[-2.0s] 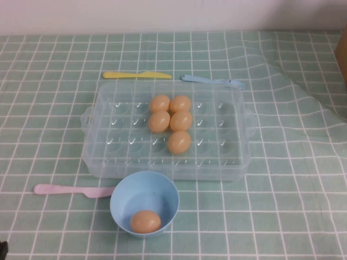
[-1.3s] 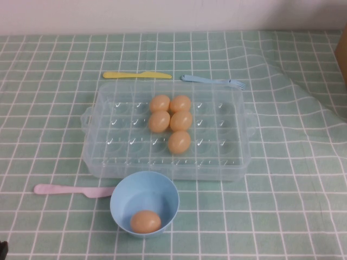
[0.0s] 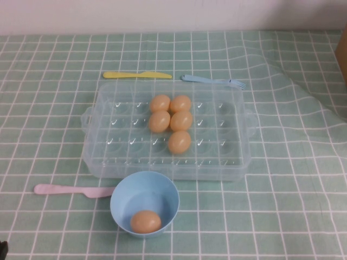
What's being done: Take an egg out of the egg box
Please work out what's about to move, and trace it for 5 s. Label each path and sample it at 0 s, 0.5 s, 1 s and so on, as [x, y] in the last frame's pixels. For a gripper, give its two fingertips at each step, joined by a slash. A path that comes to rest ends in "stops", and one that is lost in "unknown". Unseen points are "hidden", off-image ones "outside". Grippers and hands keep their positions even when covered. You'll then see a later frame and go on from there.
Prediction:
brown egg: [179, 142] [179, 142] [179, 142] [179, 142] [179, 142] [179, 142] [179, 142] [179, 142] [176, 139] [165, 145] [153, 193]
black robot gripper: outside outside [292, 187]/[288, 170] [179, 164]/[190, 152] [168, 144]/[198, 140] [166, 138]/[197, 136] [166, 143]/[196, 140] [165, 147]/[195, 144] [163, 145]/[190, 141] [152, 152]/[177, 140] [145, 202]/[163, 188]

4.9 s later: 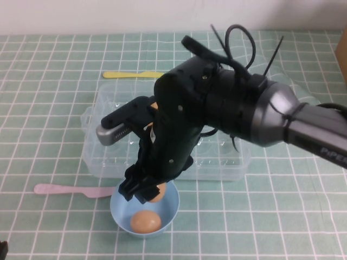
brown egg: [153, 191] [153, 201] [149, 200] [146, 199] [142, 197] [140, 194] stops
black robot gripper: [145, 200]/[163, 186] [144, 210]/[162, 195] [144, 205]/[163, 190] [144, 200]/[163, 184] [145, 197]/[164, 182] [228, 235]/[225, 218] outside [293, 244]/[288, 235] outside outside outside

